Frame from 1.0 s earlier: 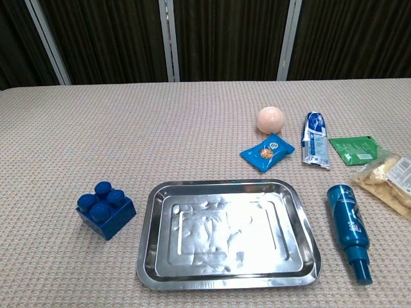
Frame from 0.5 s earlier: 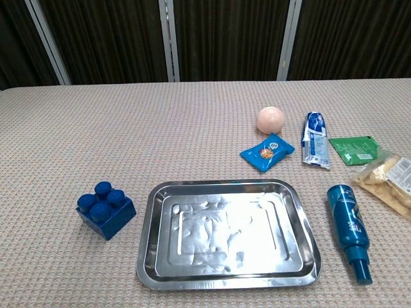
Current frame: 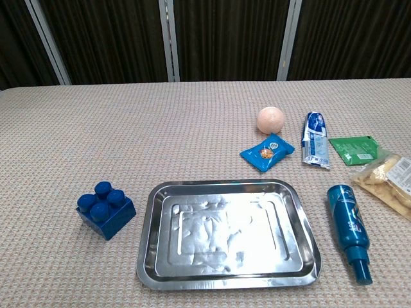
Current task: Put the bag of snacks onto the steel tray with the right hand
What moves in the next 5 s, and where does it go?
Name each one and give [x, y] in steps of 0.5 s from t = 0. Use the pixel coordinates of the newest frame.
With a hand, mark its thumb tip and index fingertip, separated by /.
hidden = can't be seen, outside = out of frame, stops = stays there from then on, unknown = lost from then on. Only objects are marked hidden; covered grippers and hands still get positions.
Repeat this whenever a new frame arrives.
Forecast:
clear bag of snacks: [393, 183] [393, 183] [393, 183] [393, 183] [397, 186] [406, 191] [387, 167] [319, 164] [225, 209] [191, 232] [191, 232]
right robot hand: outside outside [410, 170]/[398, 103] [410, 202]/[375, 138] [408, 216]/[368, 164] [394, 206]/[384, 183] [369, 173]/[369, 151] [298, 164]/[301, 139] [202, 208]/[204, 178] [218, 196]/[165, 113] [311, 155]/[273, 106]

